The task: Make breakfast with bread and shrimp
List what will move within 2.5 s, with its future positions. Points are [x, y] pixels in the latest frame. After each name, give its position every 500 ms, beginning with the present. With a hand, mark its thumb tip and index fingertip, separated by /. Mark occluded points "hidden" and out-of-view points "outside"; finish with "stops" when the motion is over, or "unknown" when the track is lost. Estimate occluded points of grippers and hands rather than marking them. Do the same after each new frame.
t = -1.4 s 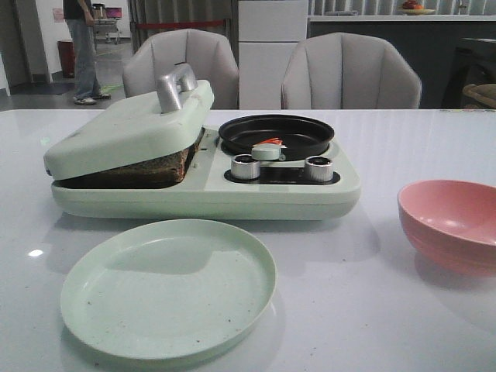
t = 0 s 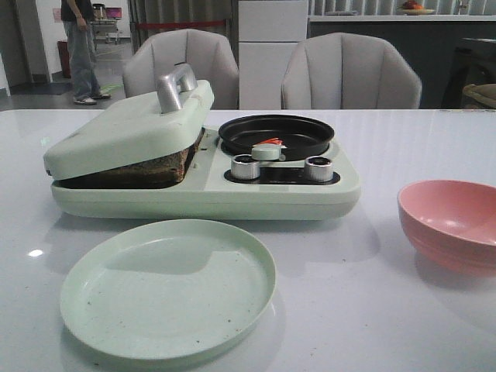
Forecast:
person's hand: [86, 27]/[83, 31] [82, 29]/[79, 33] [82, 29]/[80, 33] [87, 28]/[85, 32] [103, 22]/[102, 27] [111, 21]/[110, 25]

